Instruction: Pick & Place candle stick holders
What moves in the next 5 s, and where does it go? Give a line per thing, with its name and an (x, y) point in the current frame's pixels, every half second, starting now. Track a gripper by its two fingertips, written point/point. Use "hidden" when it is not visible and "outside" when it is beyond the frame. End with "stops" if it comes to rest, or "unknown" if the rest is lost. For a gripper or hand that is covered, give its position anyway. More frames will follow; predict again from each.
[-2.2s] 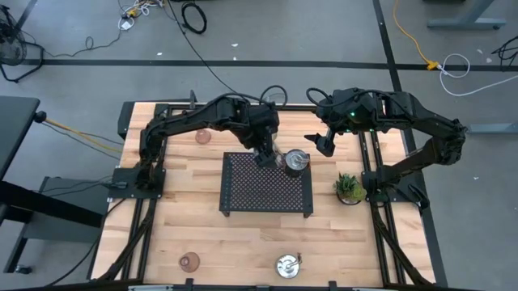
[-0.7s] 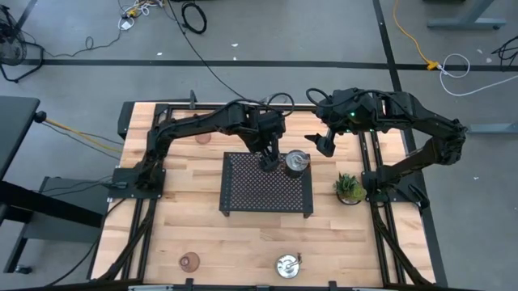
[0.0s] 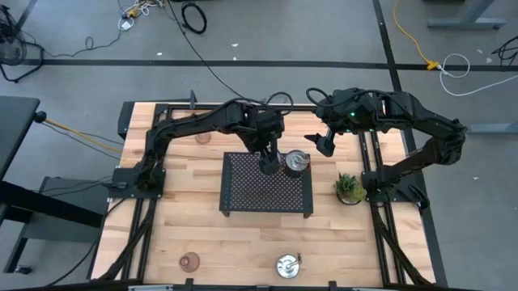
robot's left gripper: (263, 147)/(272, 163) (247, 135)/(257, 153) (231, 108)/(241, 128) (216, 99)/(228, 118) (215, 99)/(225, 120) (216, 106)/(227, 124) stops
robot's right gripper: (304, 137)/(313, 113) (304, 137)/(312, 113) (303, 141)/(312, 119) (307, 174)/(311, 156) (290, 230)/(302, 211) (297, 273)/(310, 252) (293, 283)/(309, 264) outside/(294, 281) (284, 286)/(304, 276) (277, 275)/(300, 272) (272, 269)/(295, 267)

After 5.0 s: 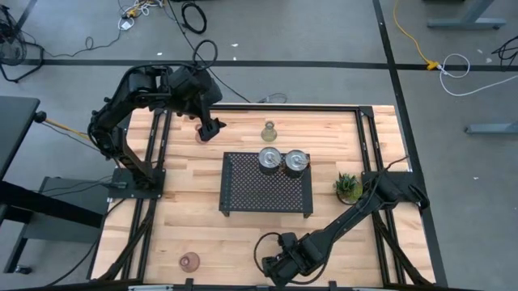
glass jar with silver lid: hidden (277, 257) (262, 257) (261, 256) (257, 256) (255, 258) (252, 259) (251, 258) (250, 259) (246, 261) (238, 262)
robot's right gripper: (272, 269)/(295, 267) (264, 264)/(286, 260) (254, 268)/(274, 260) (251, 268)/(270, 258) (251, 264)/(271, 257) (249, 264)/(268, 255) (239, 279)/(254, 265) (240, 278)/(257, 265) (246, 267)/(265, 258) (244, 266)/(260, 259) (234, 269)/(249, 263)

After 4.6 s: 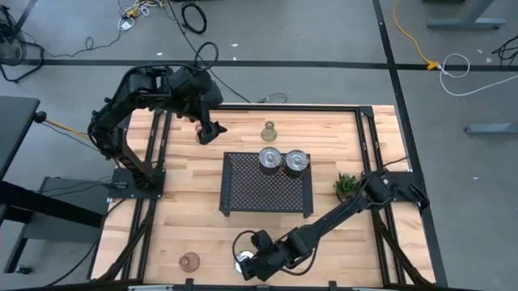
glass jar with silver lid: (245, 261) (236, 262) (233, 262) (231, 263) (231, 263) (231, 263) hidden hidden hidden hidden hidden
robot's left gripper: (220, 108)/(226, 130) (219, 108)/(226, 130) (218, 114)/(225, 135) (203, 159)/(204, 184) (209, 213)/(210, 243) (221, 239)/(232, 264) (223, 249)/(236, 271) (223, 251)/(235, 272) (223, 252)/(234, 274) (226, 252)/(237, 273) (227, 255)/(237, 277)
robot's right gripper: (242, 269)/(258, 263) (232, 268)/(247, 262) (230, 268)/(243, 261) (234, 263)/(245, 254) (246, 246)/(254, 233) (290, 237)/(291, 220) (301, 245)/(301, 227) (306, 254)/(305, 234) (306, 254)/(305, 235) (310, 259)/(308, 238) (310, 258)/(308, 238)

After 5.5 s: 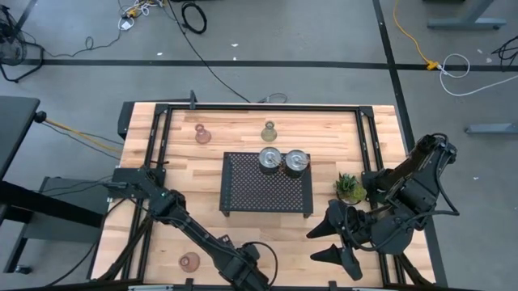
glass jar with silver lid: hidden hidden (224, 267) (221, 269) (216, 273) (215, 262) (233, 219) (248, 183) (244, 174) (227, 170) (226, 166)
robot's left gripper: (226, 256)/(236, 278) (223, 258)/(230, 280) (221, 257)/(227, 278) (216, 260)/(221, 282) (212, 265)/(218, 287) (210, 255)/(220, 277) (231, 204)/(244, 220) (242, 167)/(255, 180) (242, 166)/(255, 179) (217, 170)/(231, 184) (217, 153)/(231, 164)

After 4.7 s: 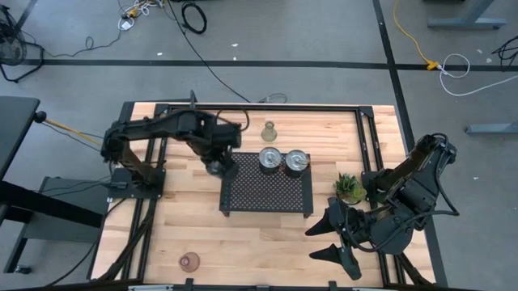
glass jar with silver lid: (221, 169) (229, 164) (236, 162) (239, 162) (240, 162) (242, 162) stops
robot's left gripper: (214, 159)/(228, 172) (220, 151)/(234, 162) (227, 154)/(241, 165) (233, 153)/(248, 164) (230, 152)/(246, 164) (233, 152)/(248, 163) (238, 151)/(253, 162) stops

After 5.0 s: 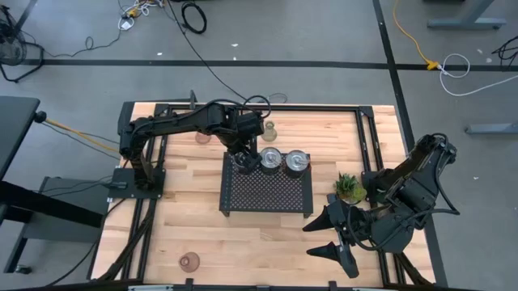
robot's left gripper: (240, 149)/(254, 163) (240, 151)/(254, 163) (235, 141)/(249, 155) (203, 120)/(220, 130) (190, 122)/(205, 130) (190, 124)/(204, 130) (194, 123)/(208, 130) (192, 123)/(206, 130) (194, 124)/(206, 130) (197, 126)/(203, 129) (195, 125)/(199, 127)
robot's right gripper: (306, 252)/(304, 231) (306, 253)/(304, 231) (306, 253)/(304, 231) (306, 253)/(304, 231) (290, 215)/(295, 197) (279, 194)/(285, 177) stops

